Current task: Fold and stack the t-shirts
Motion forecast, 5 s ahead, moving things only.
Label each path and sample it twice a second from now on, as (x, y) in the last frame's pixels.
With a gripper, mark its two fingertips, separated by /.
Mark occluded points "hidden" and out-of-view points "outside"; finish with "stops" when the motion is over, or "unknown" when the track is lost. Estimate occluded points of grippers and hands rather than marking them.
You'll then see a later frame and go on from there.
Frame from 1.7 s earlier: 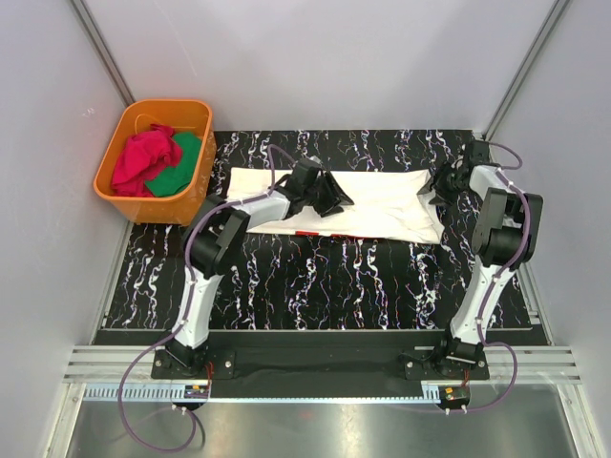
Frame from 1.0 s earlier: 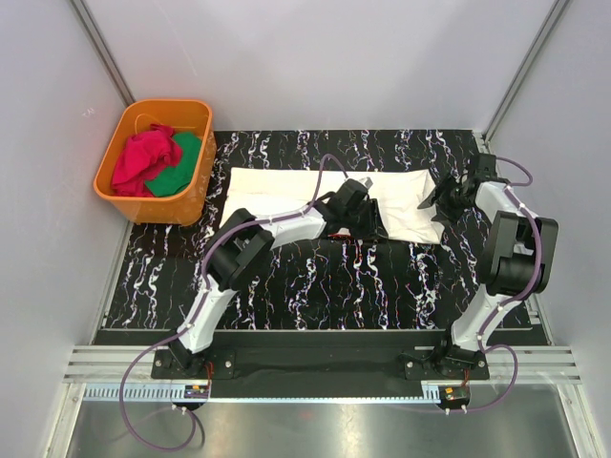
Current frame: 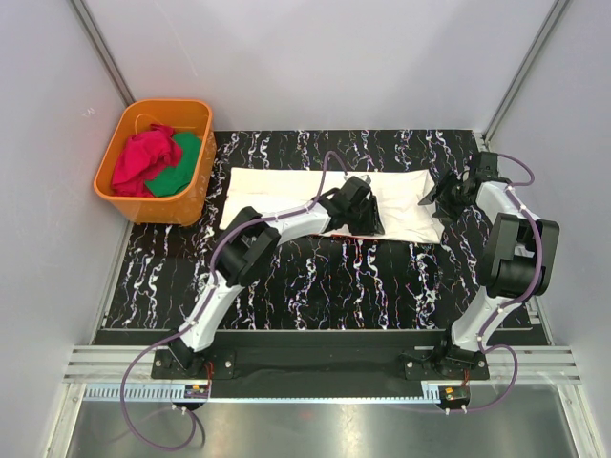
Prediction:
robot's left gripper: (373, 232)/(383, 230) (381, 226)/(381, 226) (373, 227)/(382, 225) (373, 229)/(384, 225) (377, 230)/(388, 226) (375, 228)/(384, 225) (378, 225)/(378, 225) (375, 200)/(375, 200) (374, 195)/(374, 195) stops
robot's right gripper: (420, 204)/(433, 214) (420, 204)/(433, 215) (423, 210)/(434, 221) (423, 210)/(434, 221) (423, 210)/(434, 221) (423, 210)/(434, 221) (422, 211)/(434, 222) (421, 213)/(430, 222) (416, 219)/(424, 229) (415, 219)/(419, 225) (416, 219)/(419, 224)

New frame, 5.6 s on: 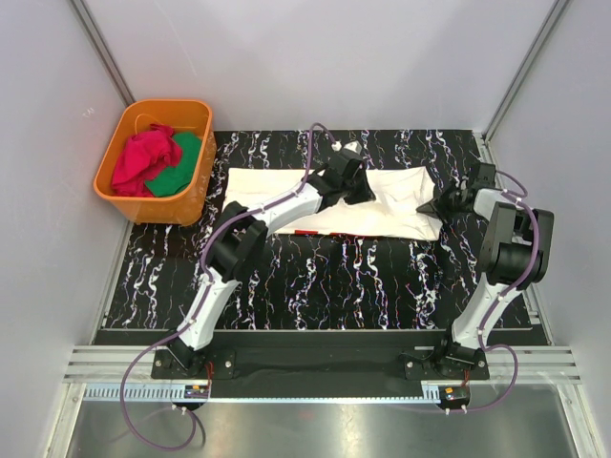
robot's left gripper: (373, 196)/(373, 196) (364, 174)/(364, 174) (363, 181)/(363, 181) (356, 180)/(356, 180) (354, 186)/(354, 186) (354, 195)/(354, 195) (354, 209)/(354, 209) (352, 216)/(353, 216) (343, 207)/(350, 205) (358, 202)/(361, 201) (342, 187)/(357, 181)
robot's right gripper: (418, 209)/(418, 209) (419, 176)/(419, 176) (418, 167)/(418, 167) (413, 163)/(413, 163) (411, 173)/(411, 173) (414, 182)/(414, 182) (416, 209)/(416, 209) (417, 223)/(417, 223) (420, 208)/(427, 215) (399, 198)/(400, 200) (401, 172)/(413, 187)

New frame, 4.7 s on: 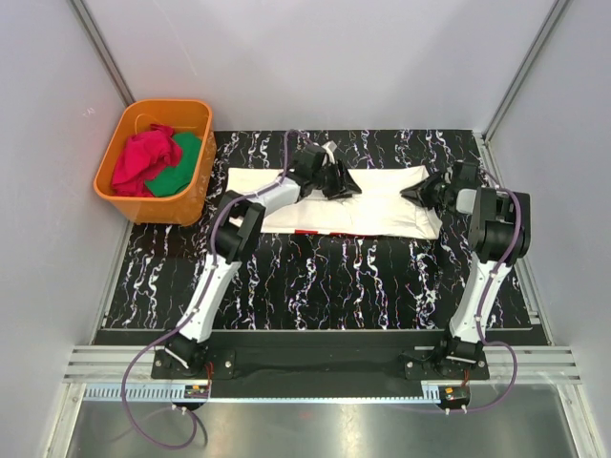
cream t-shirt: (331, 202) (331, 202) (331, 202) (333, 205) (339, 227) (342, 239) (339, 235) (335, 227) (330, 220) (328, 218) (345, 228)
robot's left gripper: (351, 194)/(360, 190) (304, 152)/(322, 146) (221, 184)/(247, 182) (223, 208)/(249, 207) (234, 209)/(258, 209) (275, 239)/(304, 246) (272, 234)/(302, 243) (277, 232)/(306, 243) (270, 240)/(298, 252) (266, 258)/(293, 263) (318, 292)/(344, 293)
robot's right gripper: (402, 193)/(403, 195) (369, 161)/(388, 172) (289, 205)/(311, 206) (288, 228)/(309, 226) (333, 274)/(361, 271) (379, 190)/(405, 206) (370, 197)/(393, 210) (336, 165)/(361, 172) (339, 137)/(367, 142) (359, 166)/(389, 172) (344, 173)/(370, 177)

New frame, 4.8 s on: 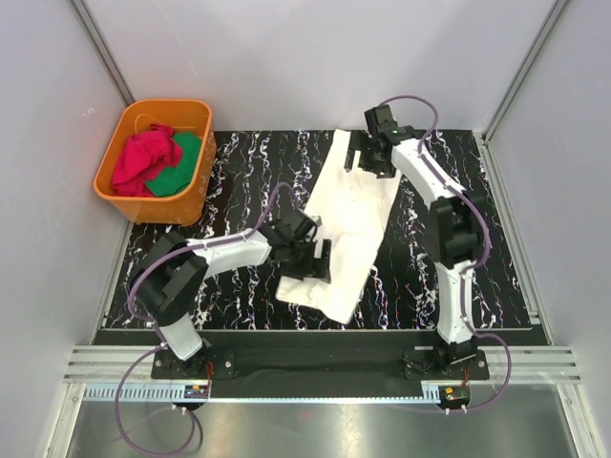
robot's left gripper: (304, 280)/(330, 282) (322, 297)/(348, 298) (317, 270)/(341, 273) (331, 173)/(343, 173) (349, 188)/(354, 187) (355, 191)/(358, 189) (353, 189)/(356, 187) (353, 189)/(356, 186) (353, 188)/(355, 185) (352, 187)/(357, 182) (338, 169)/(349, 160)
robot's right gripper: (349, 171)/(377, 177) (342, 178)/(368, 178) (322, 169)/(347, 168) (360, 187)/(385, 192) (356, 274)/(373, 279) (342, 292)/(355, 294) (341, 308)/(351, 309) (347, 315)/(348, 315) (343, 323)/(343, 323) (340, 322)/(351, 323) (371, 307)/(396, 316)

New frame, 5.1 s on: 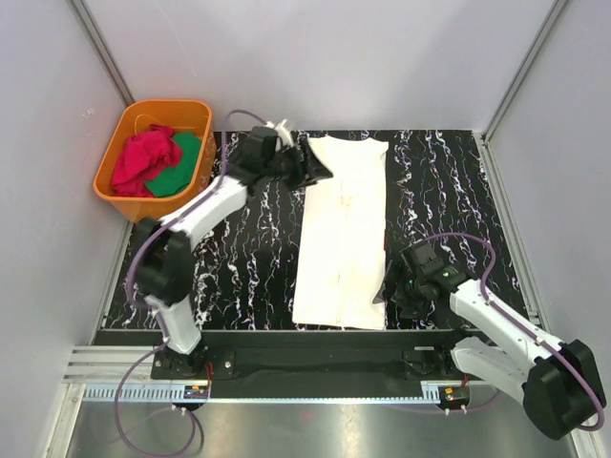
cream t-shirt: (344, 234) (344, 234) (344, 234) (344, 234) (344, 234) (343, 238) (338, 234) (338, 217) (337, 212) stops
robot's left gripper: (317, 181)/(332, 174) (284, 284)/(301, 282) (292, 301)/(310, 297) (295, 305)/(309, 301) (292, 315)/(306, 310) (302, 321)/(302, 321) (293, 321)/(293, 321) (310, 232)/(310, 232) (303, 227)/(303, 227) (304, 219)/(305, 219) (299, 215)/(300, 215)
robot's right gripper: (375, 301)/(400, 314) (369, 305)/(383, 314) (369, 309)/(382, 318) (371, 314)/(381, 321) (373, 317)/(381, 322) (377, 323)/(377, 323) (372, 305)/(372, 305) (369, 241)/(369, 241) (370, 229)/(370, 229) (371, 223)/(371, 223) (373, 216)/(373, 216)

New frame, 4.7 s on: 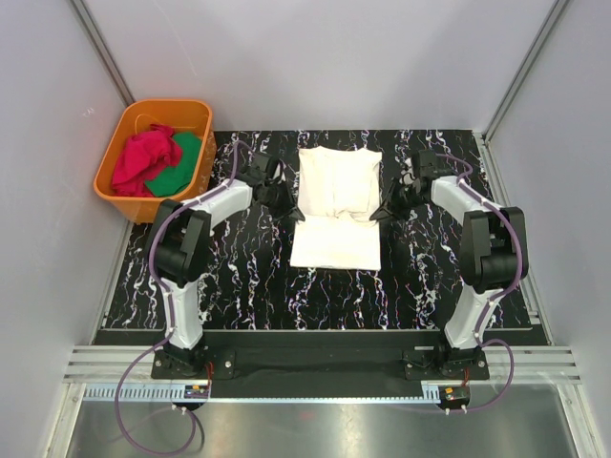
robot's left gripper: (303, 218)/(303, 218) (303, 203)/(303, 203) (302, 206)/(307, 204) (288, 197)/(298, 195) (321, 234)/(325, 233) (320, 226)/(326, 225) (323, 200)/(329, 198) (307, 202)/(313, 199) (296, 190)/(308, 186) (292, 195)/(302, 192) (296, 189)/(301, 188)
robot's right gripper: (372, 219)/(372, 219) (372, 210)/(372, 210) (371, 211)/(373, 213) (370, 211)/(384, 217) (357, 233)/(360, 234) (351, 196)/(359, 197) (356, 193)/(369, 195) (375, 197)/(379, 199) (368, 197)/(380, 203) (366, 200)/(374, 204) (368, 203)/(372, 205)

